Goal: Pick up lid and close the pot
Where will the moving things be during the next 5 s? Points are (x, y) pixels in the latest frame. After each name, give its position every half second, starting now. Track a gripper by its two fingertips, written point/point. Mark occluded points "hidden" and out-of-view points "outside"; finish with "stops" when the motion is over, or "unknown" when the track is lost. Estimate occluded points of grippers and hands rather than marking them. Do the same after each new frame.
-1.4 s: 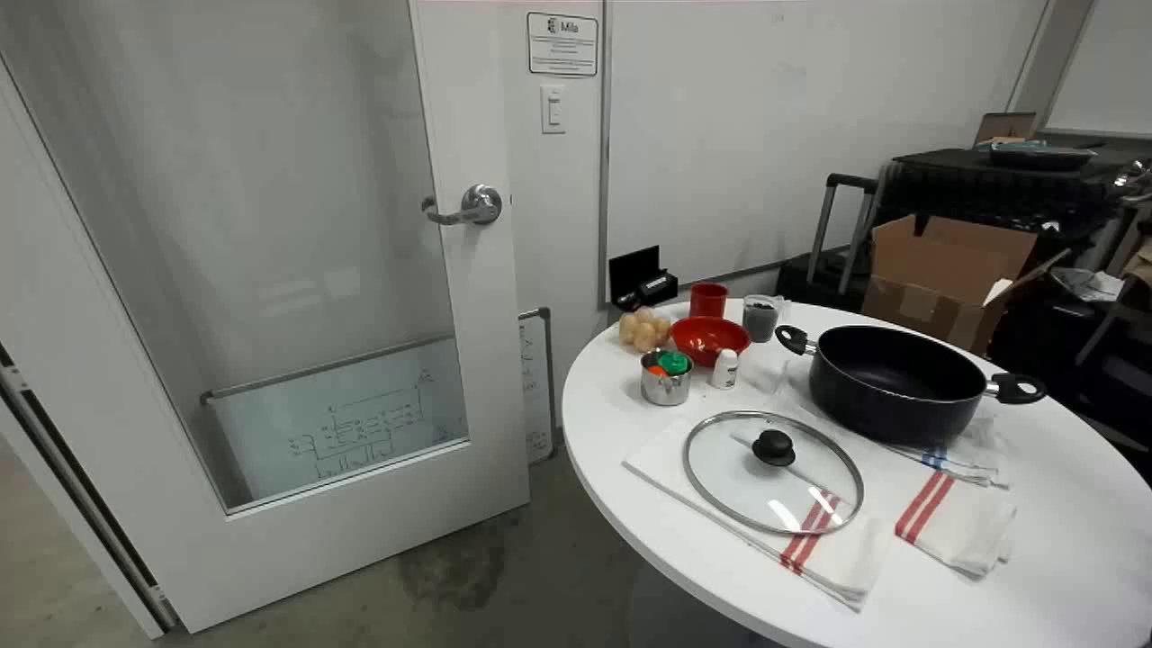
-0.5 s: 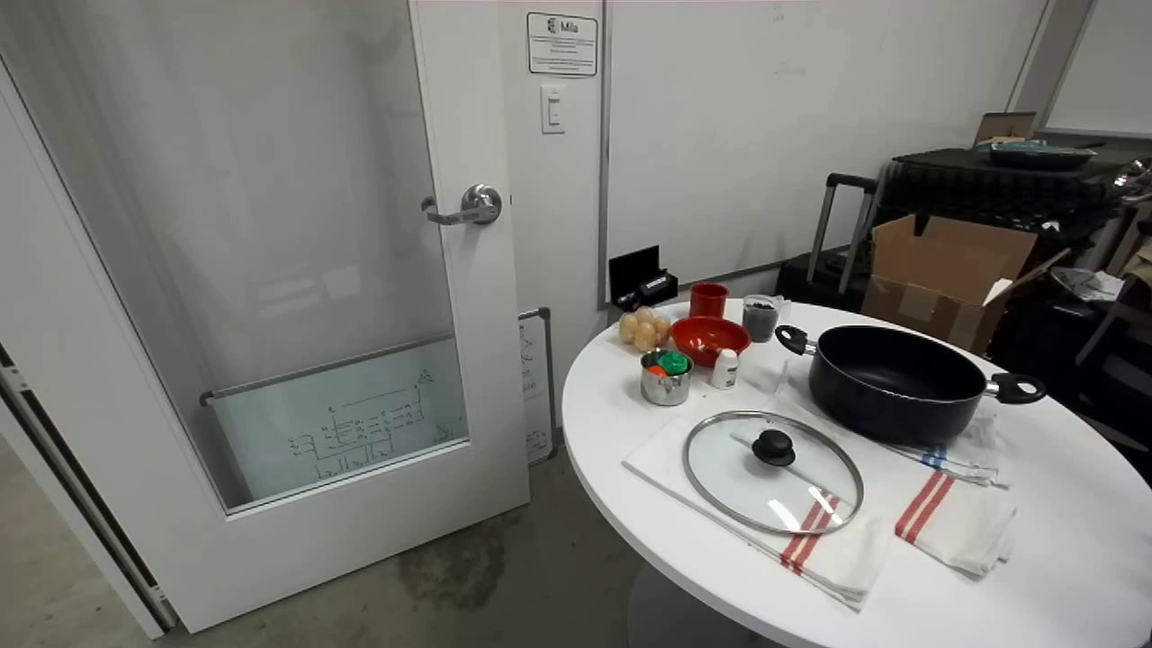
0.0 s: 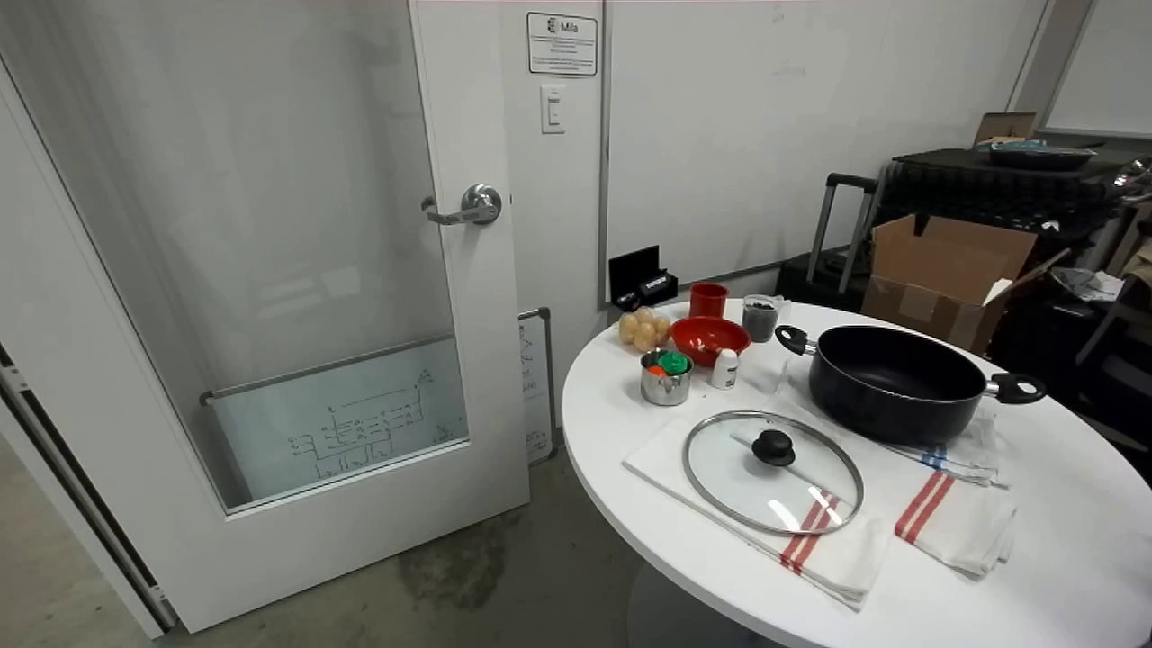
gripper: outside (1126, 139)/(1144, 155) (1015, 196)/(1049, 210) (925, 245)/(965, 260) (855, 285)/(900, 301) (805, 330)/(856, 348) (769, 373)/(825, 391) (756, 417)/(815, 436) (753, 437)/(813, 456) (758, 442)/(791, 453) (758, 439)/(789, 450)

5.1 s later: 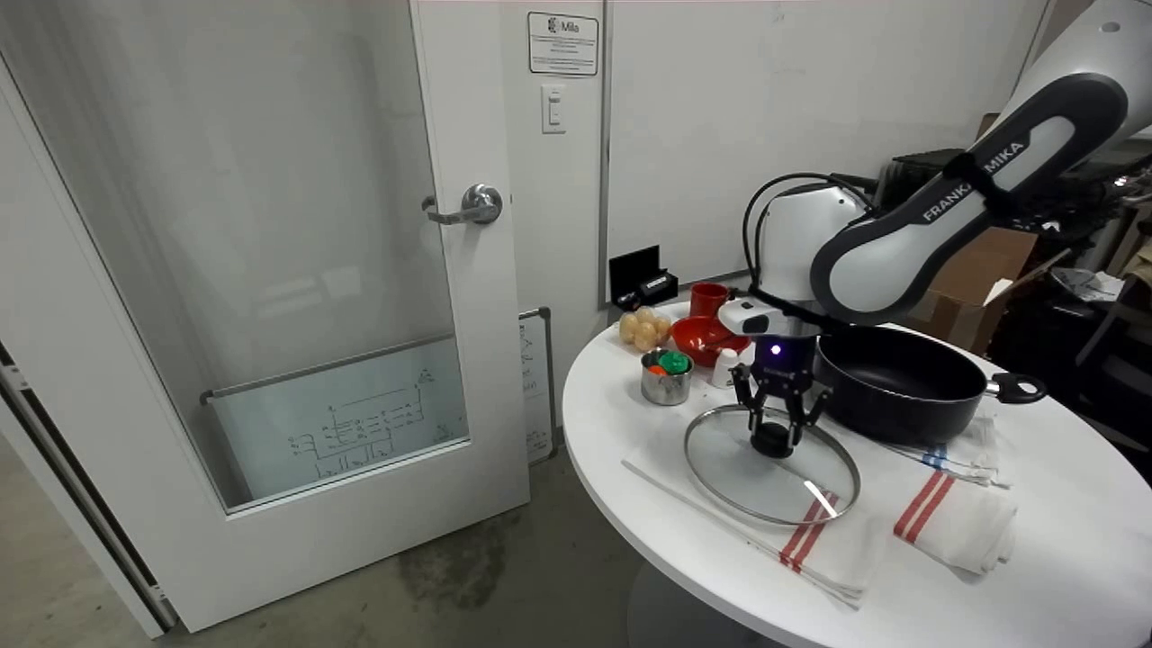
glass lid with black knob: (770, 463) (780, 424) (789, 385) (799, 348) (819, 332) (839, 331) (859, 335) (879, 340) (892, 344) (898, 348) (900, 353)
gripper: (757, 435)/(788, 445) (751, 394)/(782, 404) (766, 348)/(798, 356) (785, 321)/(814, 329) (810, 306)/(834, 314) (833, 301)/(854, 309) (857, 308)/(876, 315) (873, 317)/(892, 325) (887, 321)/(903, 330) (892, 327)/(909, 336) (894, 330)/(910, 340)

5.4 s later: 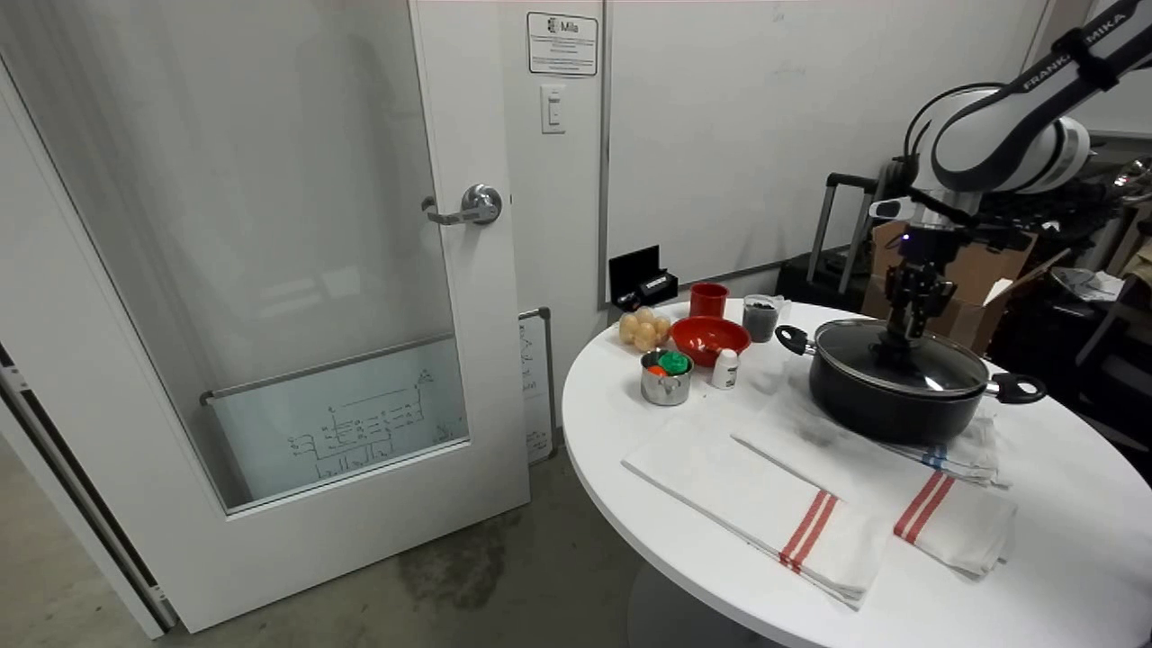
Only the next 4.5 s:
gripper: (895, 331)/(911, 341) (898, 335)/(914, 345) (901, 335)/(917, 344) (901, 335)/(916, 344) (900, 334)/(915, 343) (897, 333)/(913, 342) (896, 332)/(911, 339) (884, 319)/(912, 332) (882, 315)/(910, 329) (885, 304)/(915, 319)

